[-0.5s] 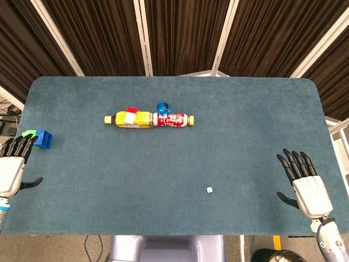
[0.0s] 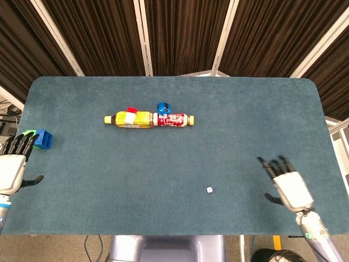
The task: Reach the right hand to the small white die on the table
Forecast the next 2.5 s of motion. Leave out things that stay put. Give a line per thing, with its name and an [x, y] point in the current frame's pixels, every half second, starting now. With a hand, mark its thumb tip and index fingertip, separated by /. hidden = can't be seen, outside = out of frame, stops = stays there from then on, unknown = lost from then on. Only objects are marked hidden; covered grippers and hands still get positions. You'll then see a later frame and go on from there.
right robot hand: [266, 195]/[258, 158] [230, 200]/[213, 181] [231, 204]/[214, 186] [227, 206]/[210, 190] [229, 204]/[213, 188] [233, 201]/[216, 185]

